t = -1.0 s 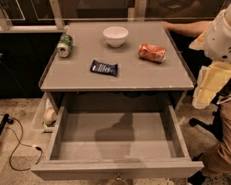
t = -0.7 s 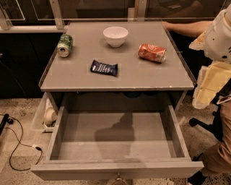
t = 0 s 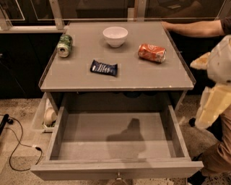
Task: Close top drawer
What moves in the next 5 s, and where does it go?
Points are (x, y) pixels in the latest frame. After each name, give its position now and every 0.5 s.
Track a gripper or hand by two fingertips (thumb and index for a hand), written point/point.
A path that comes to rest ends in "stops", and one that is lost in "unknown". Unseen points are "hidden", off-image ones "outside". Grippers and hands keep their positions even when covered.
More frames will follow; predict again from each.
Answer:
white gripper with yellow fingers: (191, 65)/(198, 126) (193, 93)/(202, 156) (196, 124)/(206, 184) (195, 151)/(198, 173) (189, 165)/(191, 172) (182, 172)/(183, 177) (174, 179)/(175, 183) (168, 176)/(169, 180) (158, 162)/(158, 165) (160, 164)/(160, 168) (166, 172)/(167, 176)

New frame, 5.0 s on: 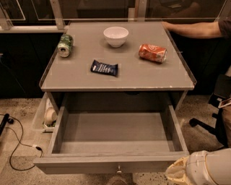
gray wooden drawer: (118, 134) (118, 134) (118, 134) (118, 134) (118, 131) (117, 128) (117, 118) (117, 115) (117, 111) stops
white gripper with yellow fingers: (166, 172)/(167, 176) (163, 172)/(164, 177) (158, 171)/(159, 175) (158, 171)/(159, 175) (159, 165)/(161, 178) (159, 158)/(164, 183) (158, 141)/(158, 181) (149, 135)/(148, 152) (147, 131)/(147, 134) (147, 130)/(146, 136) (147, 128)/(146, 143)
human hand: (162, 22)/(161, 25) (162, 21)/(160, 24) (161, 21)/(156, 21) outside outside outside outside outside outside outside outside

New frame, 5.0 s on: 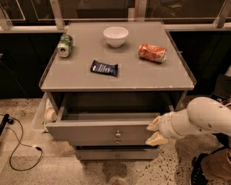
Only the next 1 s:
gray wooden drawer: (117, 111) (116, 100) (116, 99)
white gripper with yellow fingers: (147, 128)/(146, 143) (151, 109)/(150, 154) (151, 106)/(149, 151)

